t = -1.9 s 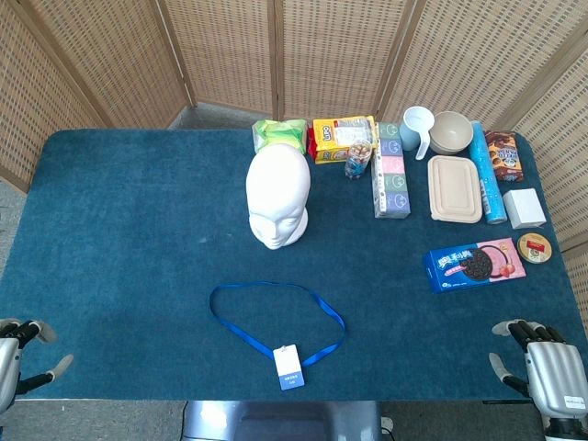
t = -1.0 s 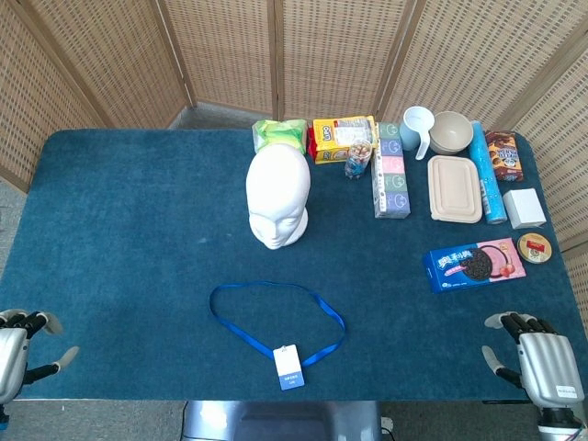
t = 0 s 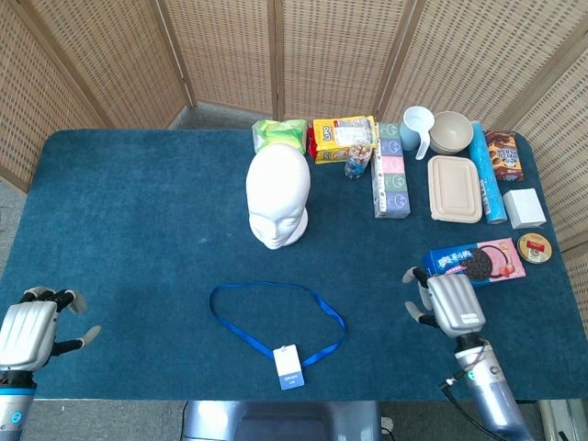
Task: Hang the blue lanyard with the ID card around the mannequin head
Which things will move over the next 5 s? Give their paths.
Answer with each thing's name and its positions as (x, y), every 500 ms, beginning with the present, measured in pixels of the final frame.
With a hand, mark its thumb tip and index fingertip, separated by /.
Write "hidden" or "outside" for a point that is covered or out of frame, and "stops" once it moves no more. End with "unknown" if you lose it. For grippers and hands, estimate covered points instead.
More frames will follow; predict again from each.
left robot hand: (99, 327)/(84, 311) (107, 320)/(92, 302) (112, 315)/(98, 296) (112, 315)/(98, 297) (109, 315)/(95, 298) (108, 315)/(94, 298) (106, 315)/(93, 298) (107, 315)/(94, 298) (109, 315)/(96, 298) (110, 315)/(97, 297) (114, 312)/(101, 294)
right robot hand: (407, 303)/(404, 280) (370, 307)/(367, 286) (342, 310)/(338, 291) (327, 312)/(322, 294) (317, 310)/(312, 293) (308, 305)/(304, 288) (304, 301)/(299, 285) (310, 298)/(307, 284) (319, 293)/(317, 284) stops

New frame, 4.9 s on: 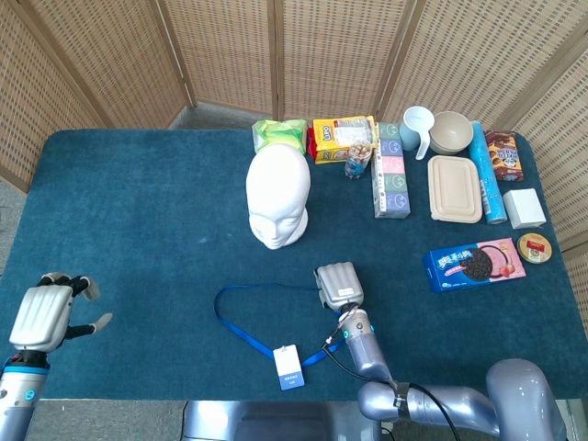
left robot hand: (111, 314)/(98, 297) (125, 304)/(114, 285) (170, 297)/(161, 280) (208, 294)/(201, 279) (228, 296)/(221, 283) (232, 296)/(225, 285) (231, 293)/(224, 285) (230, 291)/(223, 285) (229, 291)/(222, 285) (227, 290)/(220, 283) (225, 288)/(218, 282)

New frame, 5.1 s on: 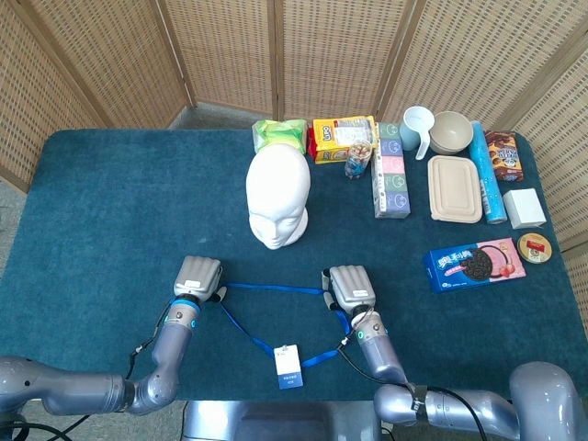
blue lanyard with ID card: (284, 334) (282, 332) (274, 322) (261, 304) (255, 281) (252, 269) (252, 253) (254, 232) (257, 217) (259, 211) (267, 208)
left robot hand: (225, 288)/(218, 282) (222, 284)/(216, 278) (216, 274)/(208, 272) (202, 262)/(193, 261) (190, 245)/(179, 244) (192, 222)/(181, 222) (194, 200)/(182, 201) (196, 181)/(184, 183) (201, 165)/(190, 168) (211, 153)/(199, 157) (223, 147)/(212, 151)
right robot hand: (326, 293)/(325, 289) (326, 292)/(325, 288) (324, 291)/(323, 286) (321, 289)/(320, 283) (320, 275)/(317, 269) (312, 252)/(310, 246) (308, 229)/(307, 223) (310, 204)/(309, 198) (310, 181)/(309, 175) (308, 165)/(306, 159) (313, 151)/(312, 146)

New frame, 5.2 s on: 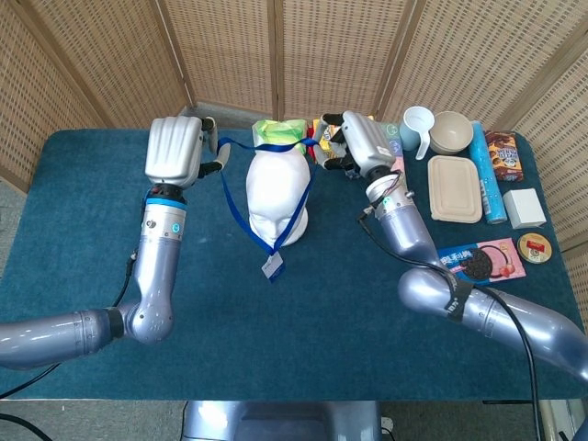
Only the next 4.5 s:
blue lanyard with ID card: (270, 207) (275, 201) (278, 203) (274, 225) (271, 243) stops
left robot hand: (227, 144)/(216, 149) (221, 143)/(210, 148) (224, 150)/(212, 152) (232, 162)/(217, 137) (230, 172)/(212, 125) (204, 191)/(184, 143) (149, 236)/(127, 187) (104, 282)/(80, 235) (80, 310)/(55, 269) (56, 339)/(30, 303)
right robot hand: (316, 146)/(315, 141) (333, 143)/(332, 138) (337, 146)/(336, 141) (333, 156)/(332, 137) (333, 159)/(335, 127) (349, 169)/(353, 136) (385, 224)/(388, 189) (425, 278)/(430, 244) (453, 304)/(459, 273) (480, 329)/(488, 303)

